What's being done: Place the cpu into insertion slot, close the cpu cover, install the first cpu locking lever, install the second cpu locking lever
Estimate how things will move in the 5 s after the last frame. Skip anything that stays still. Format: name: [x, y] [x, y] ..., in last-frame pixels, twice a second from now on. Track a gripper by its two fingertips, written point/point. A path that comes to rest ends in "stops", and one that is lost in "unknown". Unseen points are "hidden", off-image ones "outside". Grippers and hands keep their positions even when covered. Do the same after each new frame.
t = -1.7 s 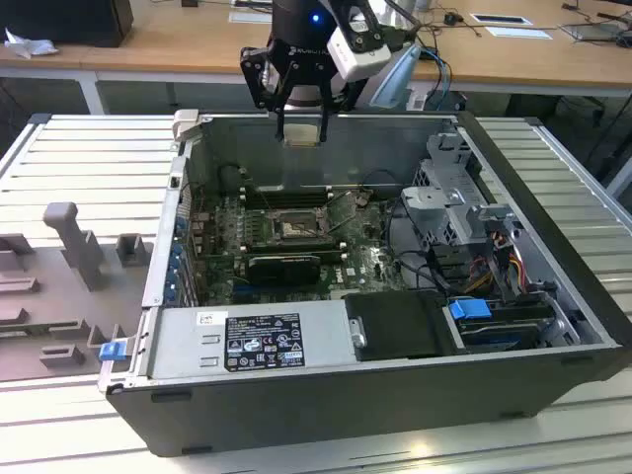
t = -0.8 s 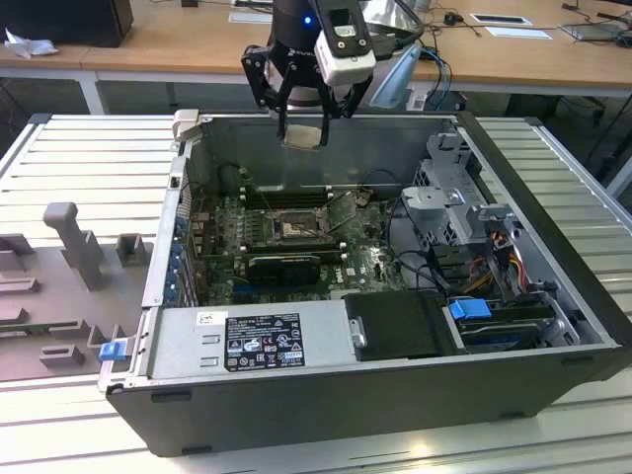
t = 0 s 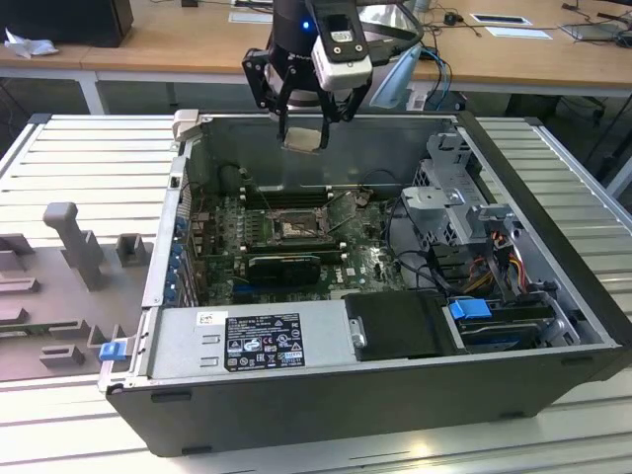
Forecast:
gripper: [321, 146]/[286, 141] [322, 150]/[288, 142] [322, 151]/[289, 142] [323, 152]/[290, 143] [323, 154]/[292, 143] [323, 155]/[293, 143] [323, 156]/[294, 143] [323, 157]/[295, 143] stops

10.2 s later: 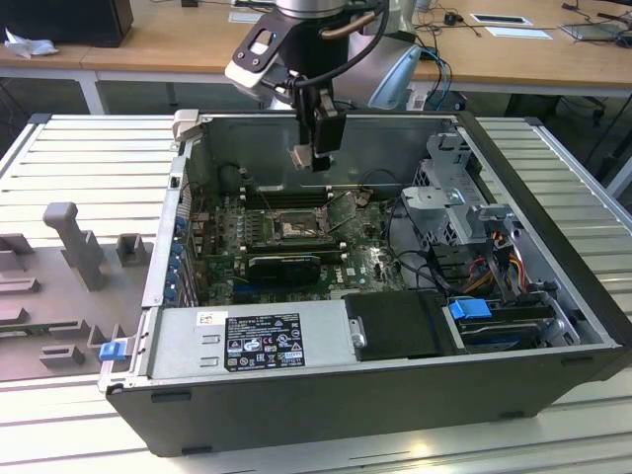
square silver CPU chip: [312, 156] [312, 158] [313, 160] [313, 161] [313, 163] [313, 165] [312, 167] [312, 169] [312, 172] [312, 176] [311, 180]
gripper: [319, 171]/[309, 150] [319, 172]/[310, 151] [318, 173]/[311, 152] [317, 175]/[312, 154] [316, 179]/[313, 157] [316, 180]/[313, 158] [315, 181]/[313, 159] [315, 183]/[314, 162] [314, 191]/[313, 169] [314, 195]/[313, 173] [313, 197]/[312, 175]

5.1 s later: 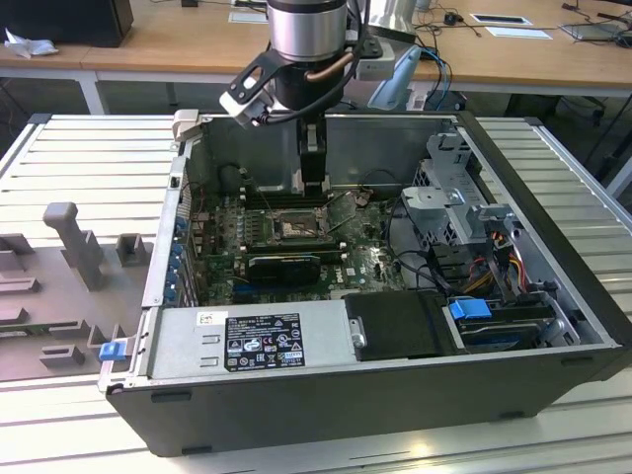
square silver CPU chip: [311, 181] [311, 183] [310, 186] [310, 189] [310, 191] [312, 193] [311, 196] [310, 201] [309, 205] [307, 208] [304, 209]
gripper: [313, 197]/[312, 175] [313, 199]/[312, 177] [313, 201]/[312, 180] [313, 203]/[312, 182] [312, 206]/[312, 184] [315, 208]/[313, 186] [315, 213]/[311, 191] [313, 219]/[310, 197] [311, 222]/[308, 200] [309, 223]/[305, 202] [305, 223]/[301, 203]

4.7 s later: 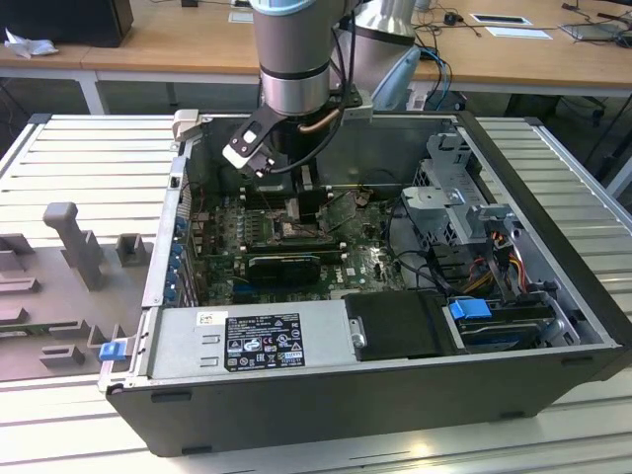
square silver CPU chip: [305, 208] [303, 210] [301, 212] [299, 216] [298, 219] [298, 221] stops
gripper: [307, 223]/[304, 203] [304, 223]/[300, 203] [303, 227]/[299, 206] [301, 231]/[298, 210] [300, 233]/[298, 212] stops

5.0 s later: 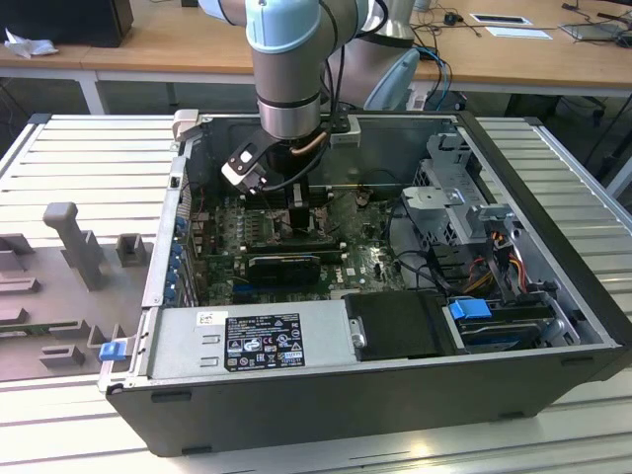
gripper: [300, 237]/[298, 217] [301, 238]/[298, 215] [301, 238]/[298, 215] [301, 237]/[299, 218] [301, 238]/[299, 216] [301, 238]/[298, 215] [301, 238]/[299, 215] [301, 238]/[299, 215] [301, 233]/[299, 211] [301, 229]/[300, 214] [301, 220]/[301, 219]

